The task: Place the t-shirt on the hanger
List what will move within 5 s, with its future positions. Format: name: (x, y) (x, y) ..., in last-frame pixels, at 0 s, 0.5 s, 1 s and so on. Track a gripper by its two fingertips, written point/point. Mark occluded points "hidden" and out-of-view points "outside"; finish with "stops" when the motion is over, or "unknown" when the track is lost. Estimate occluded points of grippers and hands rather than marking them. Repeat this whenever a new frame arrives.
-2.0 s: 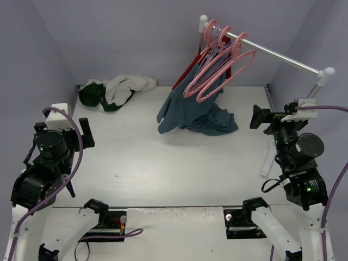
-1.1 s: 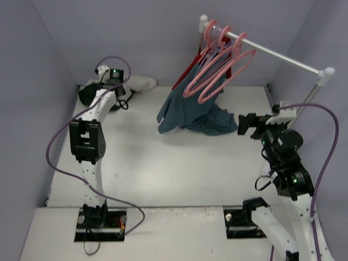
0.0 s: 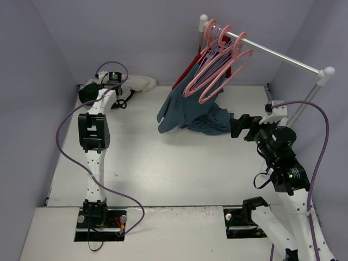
white and green t-shirt: (115, 91) (104, 70) (138, 164) (138, 163) (137, 163) (137, 163) (137, 163) (137, 142) (142, 127) (148, 136) (138, 123)
robot's left gripper: (108, 102)/(108, 102) (89, 44)/(89, 44) (135, 135)/(145, 134) (100, 130)/(117, 125) (109, 135)/(124, 133) (118, 135)/(130, 134) (127, 138)/(127, 138) (97, 72)/(97, 72) (98, 98)/(98, 98) (125, 158)/(125, 158) (86, 60)/(86, 60)
robot's right gripper: (231, 120)/(252, 119) (224, 113)/(245, 108) (202, 130)/(214, 124) (167, 146)/(173, 142) (145, 135)/(157, 132) (141, 135)/(155, 133) (148, 136)/(149, 135) (140, 96)/(140, 96) (170, 109)/(170, 109) (182, 163)/(182, 163) (143, 70)/(143, 70)

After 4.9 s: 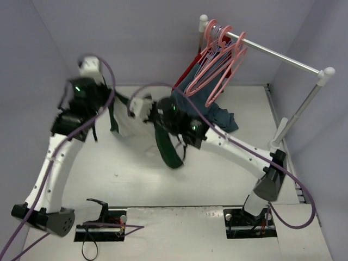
white and green t-shirt: (142, 125) (119, 112) (138, 143) (139, 148) stops
pink plastic hanger: (228, 72) (230, 71) (229, 72) (230, 71) (228, 72) (229, 72) (229, 73) (238, 76) (247, 79) (249, 81) (257, 84)
robot's left gripper: (108, 92)/(108, 92) (79, 86)/(79, 86) (115, 158)/(117, 158) (105, 148)/(120, 145) (109, 154)/(123, 150) (108, 155)/(122, 152) (110, 156)/(124, 153) stops
robot's right gripper: (152, 103)/(152, 103) (160, 87)/(160, 87) (178, 165)/(180, 158) (188, 129)/(204, 122) (244, 62)/(262, 70) (224, 62)/(241, 69) (230, 67)/(238, 71) (239, 75)/(243, 76) (244, 77)/(251, 79) (249, 81)/(253, 82) (256, 84)/(256, 84)

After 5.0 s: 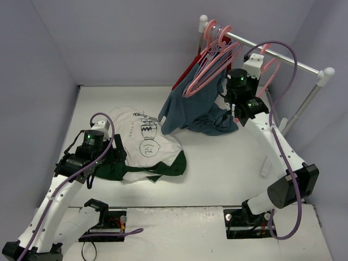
white and green t-shirt: (139, 148) (139, 148) (139, 148) (139, 148) (139, 148) (139, 148) (138, 148) (135, 147) (133, 142) stops
pink plastic hanger: (257, 84) (255, 87) (244, 103) (215, 132) (194, 153) (193, 156) (192, 157) (191, 155) (194, 143) (196, 148) (196, 148)
robot's left gripper: (111, 156)/(125, 153) (111, 155)/(125, 153) (109, 155)/(124, 153) (107, 155)/(122, 153) (112, 161)/(126, 157) (121, 171)/(130, 167) (122, 168)/(124, 167) (116, 145)/(116, 145) (121, 125)/(121, 125) (114, 159)/(126, 154) (115, 168)/(123, 165)
robot's right gripper: (255, 84)/(256, 84) (254, 79)/(254, 79) (246, 103)/(246, 103) (217, 137)/(217, 137) (202, 154)/(203, 154) (202, 157)/(202, 156) (203, 159)/(203, 158) (200, 156)/(200, 156) (203, 145)/(203, 145) (204, 149)/(205, 149) (205, 149)/(205, 149)

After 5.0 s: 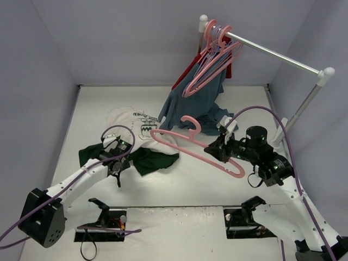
white and green t-shirt: (133, 144) (133, 144) (133, 144) (133, 143) (133, 143) (133, 143) (132, 143) (131, 142) (134, 140) (125, 132) (130, 142)
pink plastic hanger: (196, 148) (197, 149) (198, 150) (197, 150) (190, 151) (177, 146) (169, 142) (166, 138) (158, 130) (157, 114) (161, 132)
robot's left gripper: (115, 168)/(123, 165) (114, 170)/(122, 168) (117, 168)/(121, 168) (121, 162)/(121, 162) (122, 144)/(122, 144) (127, 139)/(127, 139) (126, 137)/(126, 137) (119, 125)/(119, 125) (133, 118)/(133, 118) (126, 100)/(126, 100) (124, 117)/(124, 117)
robot's right gripper: (205, 149)/(205, 149) (205, 150)/(205, 150) (206, 151)/(206, 151) (206, 151)/(206, 151) (197, 152)/(197, 152) (184, 144)/(184, 144) (175, 143)/(175, 143) (174, 139)/(174, 139) (166, 131)/(166, 130) (162, 110)/(162, 110) (168, 136)/(168, 136)

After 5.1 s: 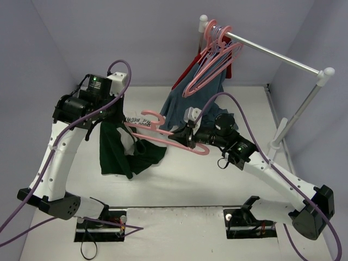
white and green t-shirt: (131, 144) (128, 144) (120, 137) (117, 137) (120, 141) (117, 142) (117, 143) (117, 145) (117, 147) (117, 151) (118, 154)
pink plastic hanger: (162, 135) (154, 135) (145, 122) (147, 119) (150, 125) (149, 127) (148, 128) (147, 130) (149, 128) (149, 124) (146, 119)
robot's left gripper: (123, 118)/(123, 118) (109, 126)/(109, 126) (123, 114)/(123, 114) (134, 121)/(134, 121) (136, 120)/(137, 120) (124, 103)/(134, 110) (118, 116)/(122, 122) (121, 118)/(123, 124) (126, 128)/(126, 128) (128, 130)/(128, 130) (123, 128)/(124, 129)
robot's right gripper: (168, 136)/(168, 136) (164, 135)/(164, 135) (153, 123)/(153, 123) (153, 121)/(153, 121) (156, 123)/(156, 123) (155, 126)/(155, 125) (154, 126)/(154, 126) (153, 128)/(153, 128) (154, 127)/(154, 127) (153, 125)/(157, 114) (176, 114)/(184, 110)

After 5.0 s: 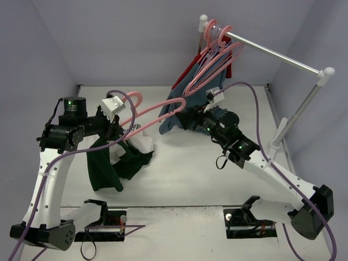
white and green t-shirt: (118, 154) (119, 153) (120, 154) (123, 155) (136, 154) (140, 153) (148, 147) (157, 142) (158, 147) (159, 145) (156, 140)
pink plastic hanger: (146, 119) (144, 116) (146, 116) (149, 119) (157, 126) (160, 128) (162, 120) (164, 117) (168, 125) (171, 121) (169, 114)
robot's left gripper: (123, 128)/(124, 129) (125, 127)/(126, 127) (127, 128)/(127, 129) (128, 130)/(129, 131) (135, 141)/(135, 141) (135, 141)/(136, 142) (137, 131)/(137, 131) (139, 129)/(139, 130) (141, 137)/(141, 138) (143, 134)/(143, 134) (142, 127)/(142, 127)
robot's right gripper: (176, 114)/(184, 110) (152, 151)/(160, 150) (134, 150)/(142, 149) (148, 152)/(148, 152) (186, 124)/(186, 124) (194, 124)/(194, 124) (198, 105)/(198, 105) (200, 99)/(200, 99) (206, 117)/(206, 117) (209, 107)/(209, 107) (189, 100)/(189, 100)

